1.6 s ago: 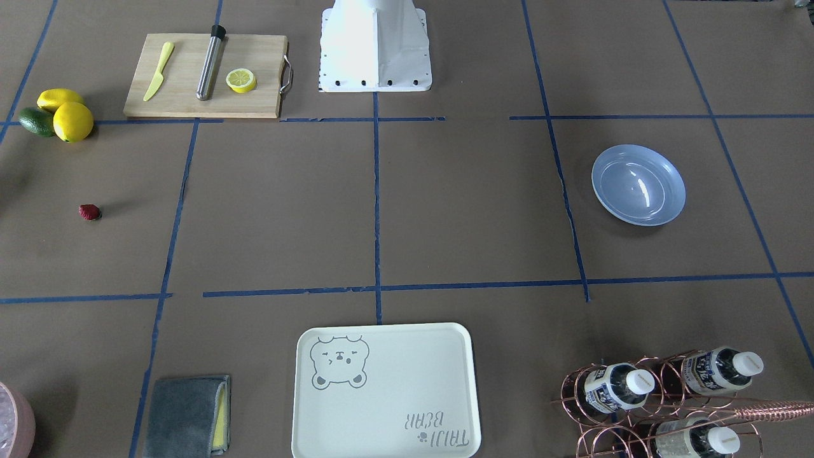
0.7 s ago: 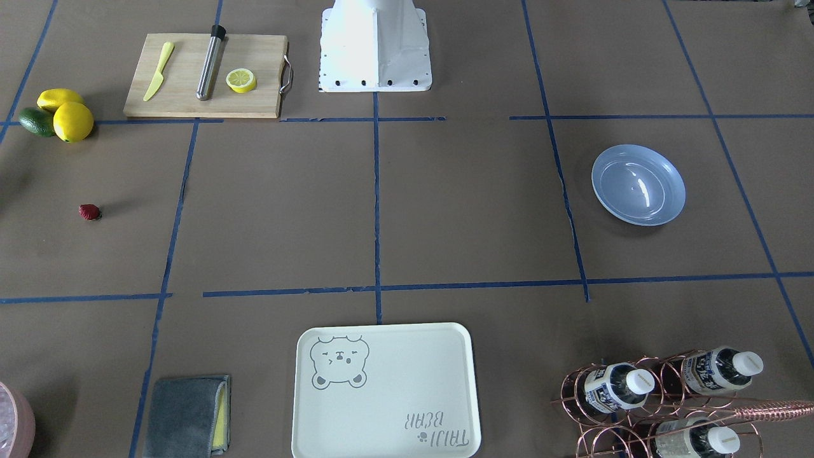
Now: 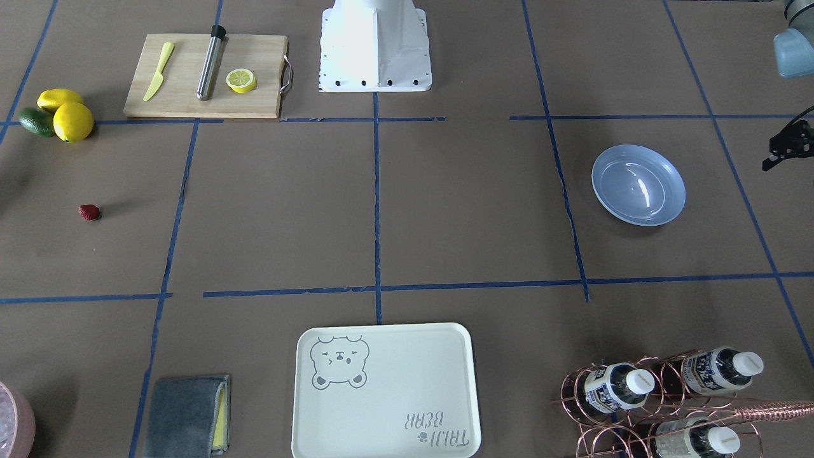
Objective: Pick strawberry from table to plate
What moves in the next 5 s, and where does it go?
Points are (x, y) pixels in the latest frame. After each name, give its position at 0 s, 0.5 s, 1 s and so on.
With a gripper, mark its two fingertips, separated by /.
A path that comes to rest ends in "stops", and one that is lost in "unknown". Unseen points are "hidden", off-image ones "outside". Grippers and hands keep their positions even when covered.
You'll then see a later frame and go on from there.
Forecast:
light blue plate: (639, 186) (639, 186) (639, 186) (577, 182) (489, 176) (426, 175) (402, 179) (378, 184) stops
robot's left gripper: (811, 184)/(764, 168) (725, 200)/(686, 186) (696, 200)/(662, 187) (671, 195)/(666, 193) (593, 189)/(591, 189) (439, 168)/(437, 167) (410, 175)/(409, 175) (415, 183)/(413, 182) (423, 182)/(412, 180) (426, 170)/(395, 163) (426, 169)/(393, 162)
robot's right gripper: outside outside outside outside outside outside outside outside outside (12, 186)/outside (84, 207)/(38, 212)

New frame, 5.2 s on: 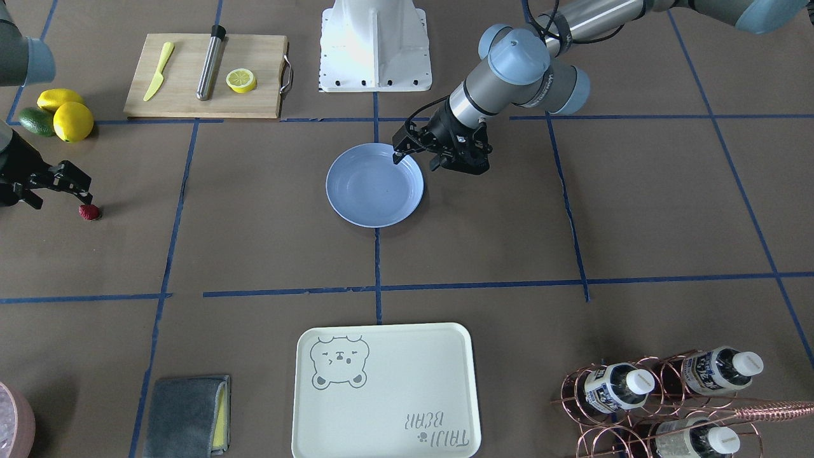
red strawberry: (89, 212) (89, 212) (89, 212) (122, 208) (169, 202) (222, 194) (331, 177) (369, 176) (372, 184) (375, 192) (375, 193)
robot's left gripper: (427, 169)/(393, 162) (428, 169)/(395, 163) (429, 169)/(395, 163) (430, 168)/(396, 161) (428, 163)/(394, 155) (437, 155)/(403, 144) (506, 162)/(472, 151) (527, 166)/(493, 157) (528, 167)/(494, 157) (528, 167)/(493, 157) (538, 171)/(502, 160)
robot's right gripper: (95, 210)/(50, 215) (111, 214)/(70, 219) (117, 220)/(79, 225) (111, 223)/(91, 225) (131, 214)/(117, 215) (245, 202)/(231, 202) (358, 180)/(345, 180) (391, 182)/(377, 181) (385, 195)/(372, 194) (388, 196)/(367, 194) (375, 178)/(337, 176)

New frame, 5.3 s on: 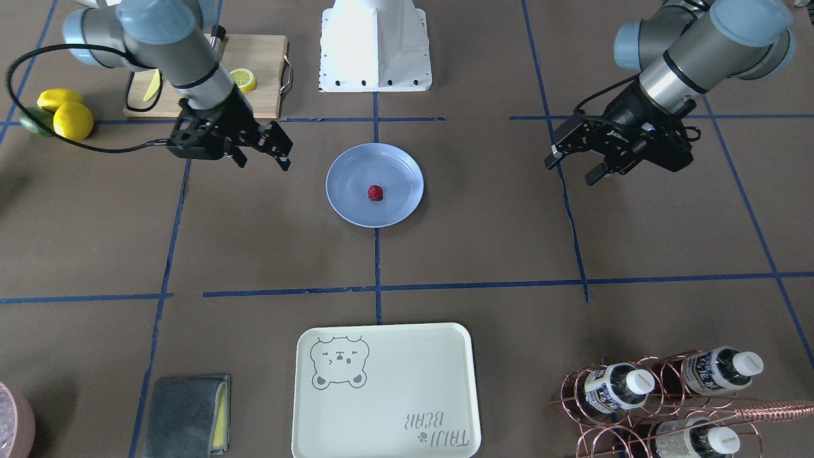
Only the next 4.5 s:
robot's left gripper: (583, 182)/(546, 168) (704, 195)/(660, 176) outside/(762, 177) outside/(800, 156) outside/(801, 150) outside/(802, 143) outside stops
robot's right gripper: (291, 173)/(252, 172) (134, 180)/(87, 184) outside outside outside stops

